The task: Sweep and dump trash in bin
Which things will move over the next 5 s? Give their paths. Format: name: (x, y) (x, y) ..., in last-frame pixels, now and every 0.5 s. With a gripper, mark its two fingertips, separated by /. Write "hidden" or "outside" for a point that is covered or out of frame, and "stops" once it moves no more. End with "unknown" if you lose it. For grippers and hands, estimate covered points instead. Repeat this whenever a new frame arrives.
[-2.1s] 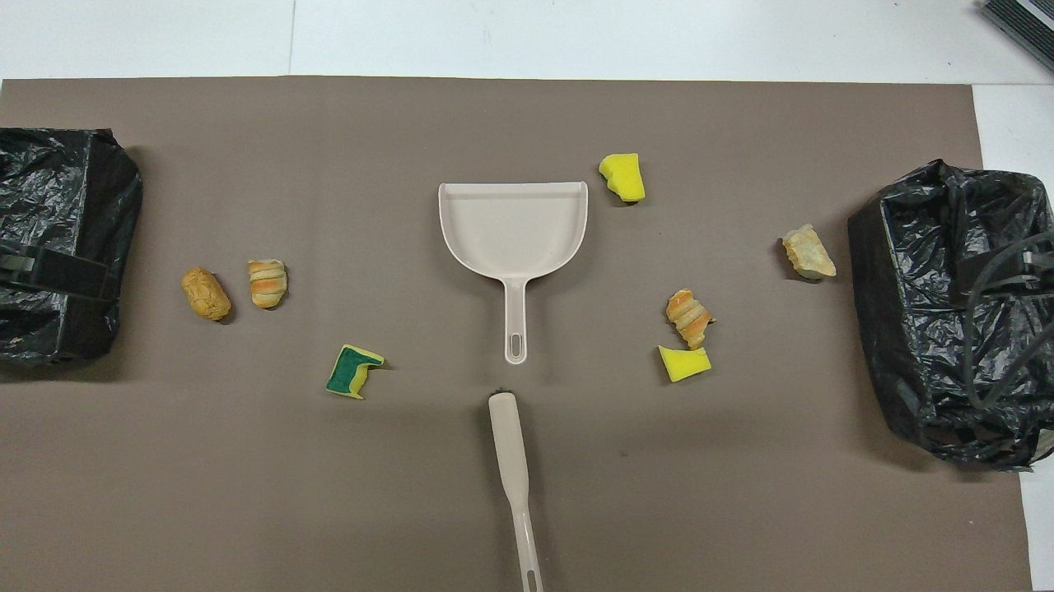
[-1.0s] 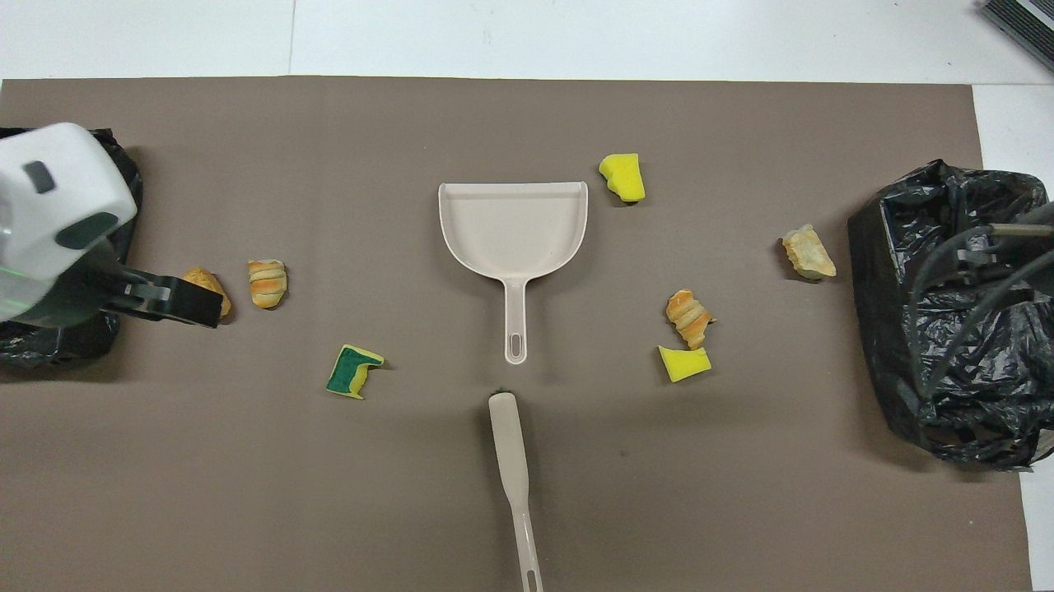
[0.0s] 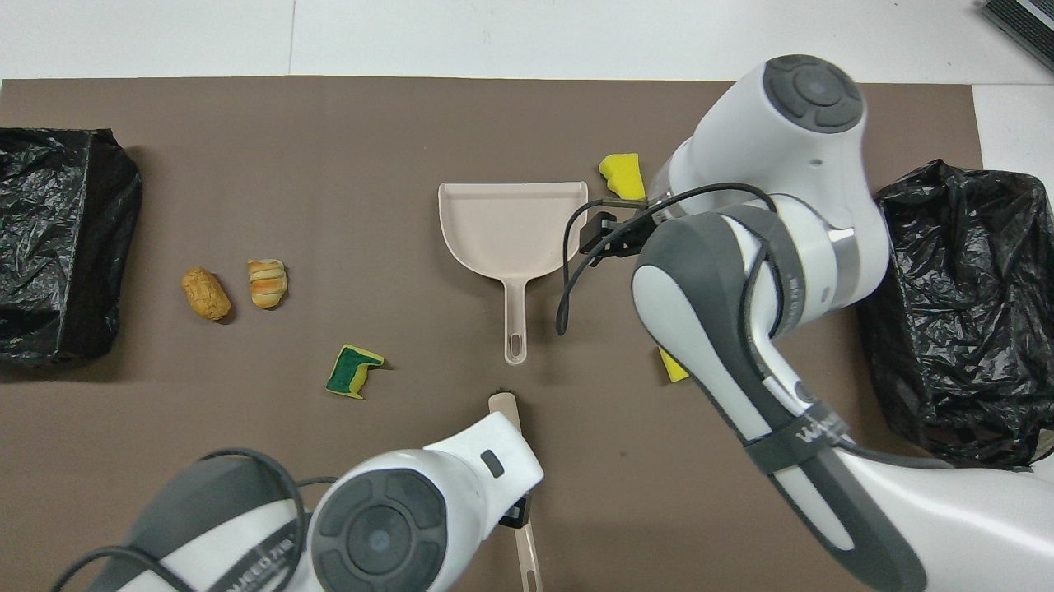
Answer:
beige dustpan: (514, 240) (514, 240) (514, 240) (514, 240) (528, 224) (550, 201) (594, 212) (611, 255) (608, 289) (592, 317) (590, 326)
beige hand brush: (516, 488) (516, 488) (516, 488) (516, 488) (513, 484) (509, 476) (371, 392) (211, 309) (154, 281) (200, 301) (289, 318)
brown nugget: (206, 294) (206, 294) (206, 294) (206, 294) (206, 294) (206, 294) (206, 294) (206, 294) (208, 294) (239, 299) (322, 315)
striped bread roll piece: (267, 283) (267, 283) (267, 283) (267, 283) (267, 283) (267, 283) (267, 283) (267, 283) (267, 283) (284, 279) (340, 267)
robot's left gripper: (499, 496)/(422, 482) (540, 543)/(472, 530) (561, 551)/(497, 539) (557, 552)/(503, 542) (552, 558)/(508, 551) (514, 556)/(495, 554) (385, 462)/(363, 462) (216, 370)/(195, 371) (150, 337)/(129, 338) (190, 358)/(169, 357) (306, 370)/(287, 369)
robot's right gripper: (662, 266)/(595, 258) (591, 285)/(527, 276) (540, 302)/(481, 301) (530, 307)/(481, 307) (521, 313)/(500, 313) (575, 282)/(553, 287) (674, 257)/(657, 272) (704, 264)/(696, 285) (691, 287)/(687, 309) (675, 300)/(676, 322) (674, 301)/(676, 323)

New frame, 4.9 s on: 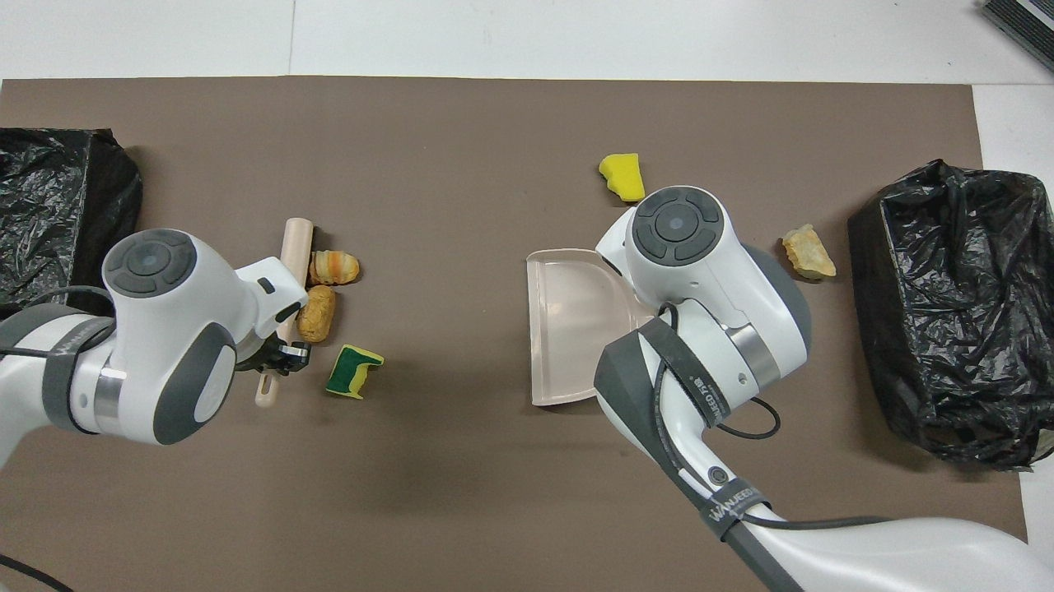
beige hand brush: (285, 307) (300, 353) (318, 417) (335, 388) (373, 364) (471, 386) (551, 390) (498, 356) (386, 264) (367, 257) (405, 287)
brown nugget: (316, 312) (342, 324) (346, 326) (354, 315) (401, 312) (500, 332) (576, 325) stops
striped bread roll piece: (334, 266) (360, 271) (364, 271) (364, 271) (395, 257) (410, 252) (412, 252) (412, 252) (412, 252) (412, 252) (452, 279)
green and yellow sponge piece: (352, 372) (355, 373) (358, 375) (377, 371) (413, 377) (507, 390) (596, 371) (615, 361) stops
robot's left gripper: (284, 365)/(265, 363) (319, 403)/(299, 406) (343, 479)/(324, 489) (375, 436)/(358, 445) (385, 418)/(366, 420) (484, 445)/(466, 445) (569, 451)/(550, 451) (509, 417)/(490, 419) (381, 316)/(363, 316) (329, 291)/(312, 289) (386, 340)/(369, 335)

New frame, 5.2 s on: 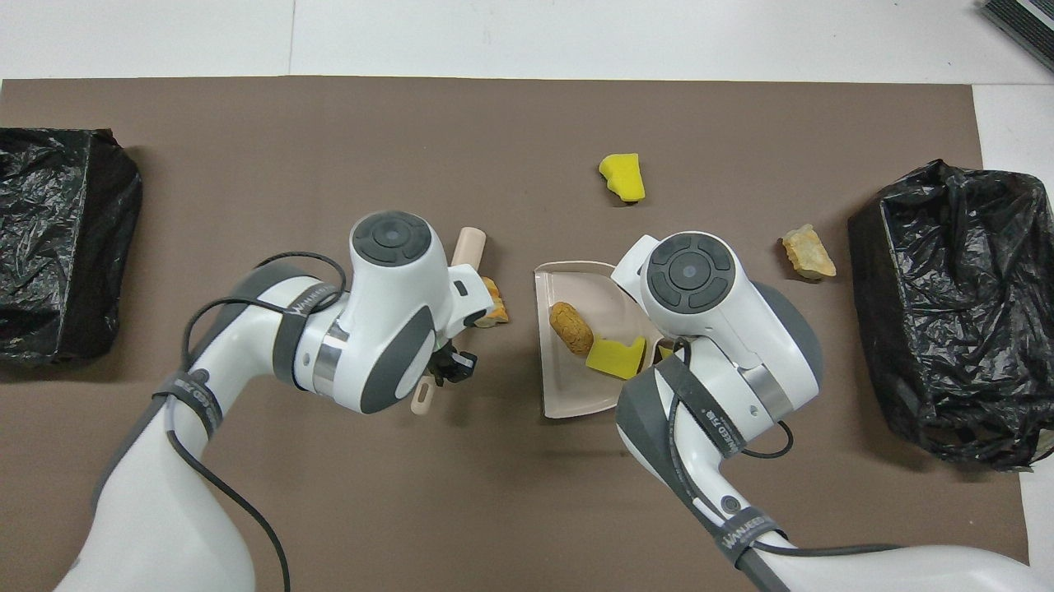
beige dustpan: (599, 334) (603, 334) (610, 332) (624, 319) (650, 301) (720, 281) (829, 268) (958, 291) (1035, 299) (1044, 298) (1045, 303)
beige hand brush: (450, 317) (519, 376) (566, 413) (548, 439) (524, 483) (512, 524) stops
brown nugget: (570, 327) (584, 326) (601, 323) (613, 308) (638, 288) (706, 268) (814, 253) (943, 273) (1022, 284) (964, 264) (921, 252)
striped bread roll piece: (489, 304) hidden hidden hidden (630, 350) (698, 333) (807, 322) (936, 344) (1013, 350) (970, 340) (931, 340)
green and yellow sponge piece: (616, 355) (621, 357) (628, 356) (643, 342) (670, 324) (739, 305) (849, 292) (982, 315) (1043, 326) (1010, 310) (965, 303)
robot's left gripper: (441, 376)/(424, 372) (530, 451)/(512, 446) (572, 481)/(553, 479) (563, 486)/(543, 487) (541, 561)/(521, 563) outside outside outside (517, 502)/(450, 506) (388, 346)/(315, 346) (186, 265)/(101, 256)
robot's right gripper: (688, 312)/(691, 334) (692, 314)/(694, 335) (701, 307)/(704, 328) (705, 300)/(708, 321) (746, 270)/(749, 291) (812, 254)/(817, 276) (933, 233)/(939, 256) outside outside outside outside

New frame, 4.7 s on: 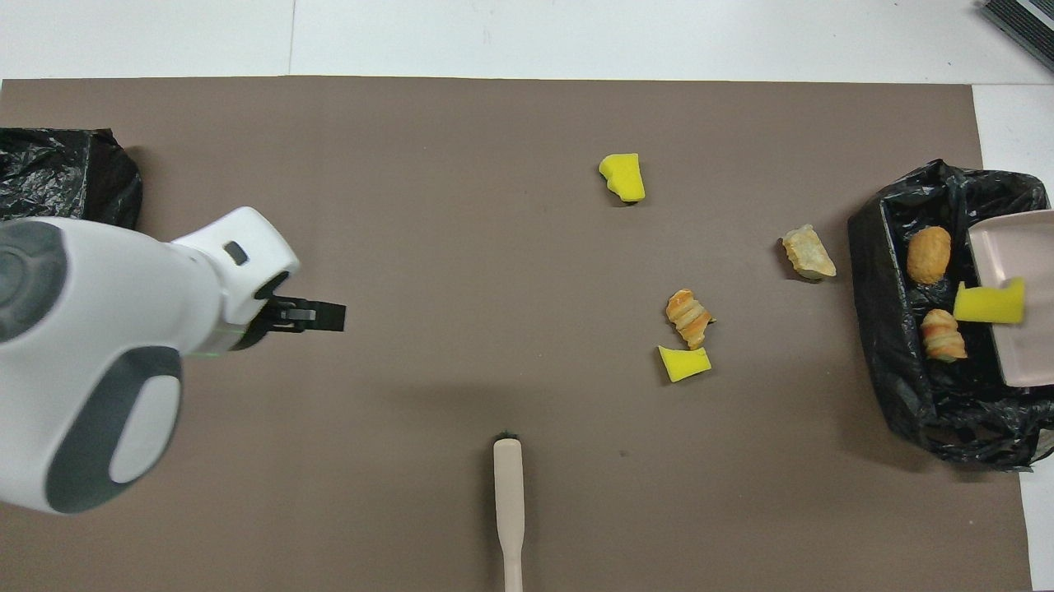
beige dustpan: (1041, 298) (1047, 306) (978, 246) (844, 197) (730, 182) (626, 199) (540, 234) (514, 242) stops
green and yellow sponge piece: (990, 303) (953, 303) hidden hidden hidden (952, 303) stops
robot's left gripper: (329, 316)/(253, 312) (130, 260)/(41, 252) (107, 255)/(15, 244) (99, 261)/(5, 248) (80, 261)/outside (79, 263)/outside (77, 264)/outside (77, 264)/outside (78, 264)/outside (87, 256)/outside (209, 243)/(122, 223)
robot's right gripper: outside outside outside (961, 203)/(954, 227) (814, 232)/(798, 249) (667, 278)/(646, 285) (550, 314)/(529, 317) (524, 320)/(504, 320) (544, 327)/(499, 326) (553, 373)/(489, 371) (549, 481)/(484, 477)

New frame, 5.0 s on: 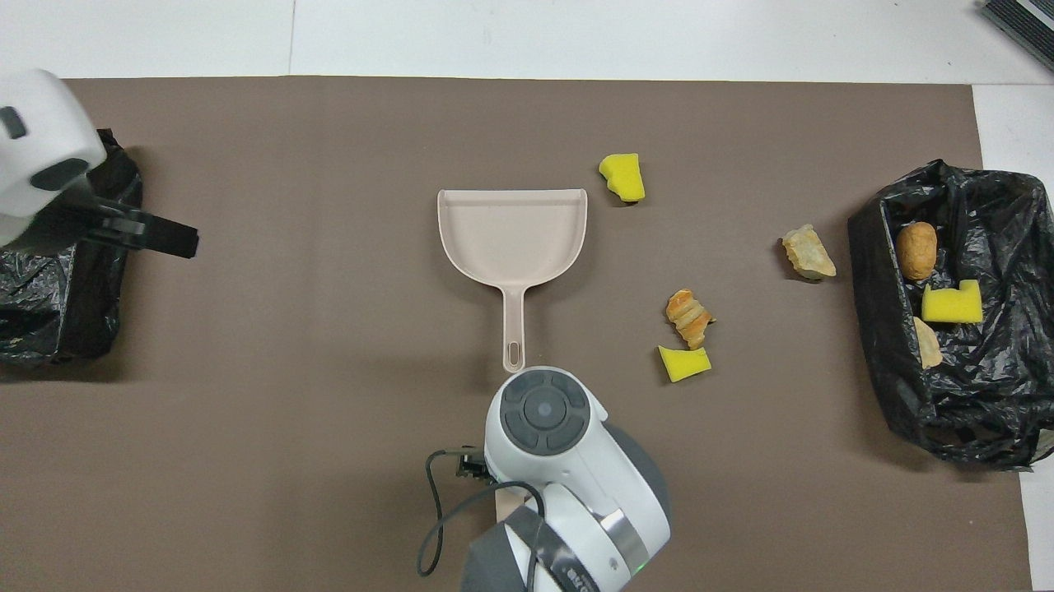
beige dustpan: (512, 247) (512, 247) (512, 247) (512, 247) (509, 239) (493, 220) (474, 225) (479, 262) (487, 288) (500, 305) (508, 316)
beige hand brush: (511, 529) (511, 529) (511, 529) (514, 529) (549, 520) (639, 479) (747, 396) (828, 321) (850, 284) (818, 289) (756, 316)
pale bread chunk: (807, 252) (807, 252) (807, 252) (807, 252) (807, 252) (807, 252) (807, 252) (807, 252) hidden (771, 260) (731, 277)
robot's left gripper: (188, 243)/(99, 222) (396, 272)/(322, 256) (518, 308)/(455, 297) (547, 328)/(487, 320) (526, 323)/(489, 318) (477, 293)/(457, 287) (424, 287)/(408, 273) (401, 304)/(393, 285) (410, 325)/(403, 305) (412, 333)/(406, 313) (428, 348)/(422, 328)
robot's right gripper: (551, 471)/(485, 467) (559, 552)/(497, 554) (549, 572)/(499, 574) (529, 590)/(510, 590) (552, 585)/(534, 584) (643, 534)/(625, 532) (768, 439)/(749, 439) (855, 360)/(834, 362) (891, 309)/(871, 314) (857, 318)/(839, 323) (773, 352)/(756, 355)

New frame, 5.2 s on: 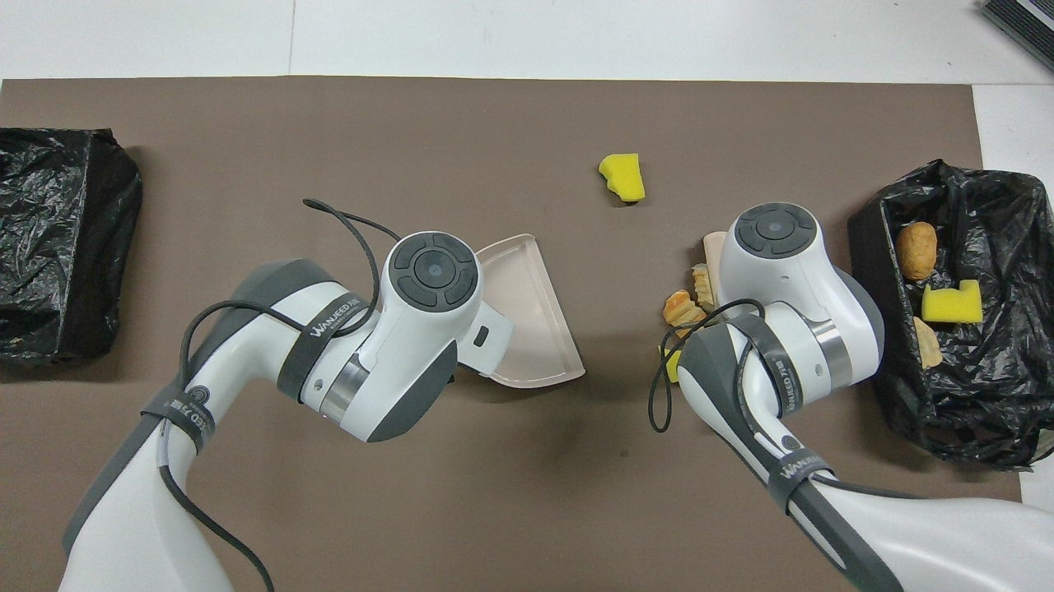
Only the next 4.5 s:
beige dustpan: (509, 319) (512, 333) (513, 346) (514, 350) (514, 350) (514, 353) (514, 360) (510, 361) (500, 350) (498, 321)
beige hand brush: (730, 326) (687, 333) (606, 355) (587, 345) (699, 350) (741, 416) (668, 425) (586, 411) (573, 408) (654, 358)
striped croissant piece: (685, 316) (643, 334) hidden (573, 378) (573, 378) (575, 380) (567, 388) (534, 395) (503, 388) (508, 362)
yellow sponge wedge: (683, 363) (668, 376) hidden hidden (667, 378) (667, 378) (639, 372) (559, 358) (516, 348) (517, 318)
pale bread chunk: (705, 288) (667, 296) (569, 316) (527, 324) (524, 321) (524, 322) (525, 329) (520, 328) (503, 314) (500, 292)
robot's left gripper: (429, 352)/(422, 332) (428, 370)/(421, 350) (428, 380)/(422, 360) (427, 384)/(421, 364) (426, 384)/(421, 364) (425, 383)/(421, 362) (427, 389)/(423, 368) (421, 387)/(418, 366) (416, 375)/(412, 354) (409, 354)/(404, 334)
robot's right gripper: (750, 361)/(733, 363) (694, 375)/(678, 374) (615, 398)/(599, 396) (591, 391)/(576, 390) (715, 393)/(698, 393) (757, 460)/(740, 459) (677, 474)/(660, 472) (577, 460)/(560, 459) (574, 454)/(557, 453) (671, 402)/(654, 403)

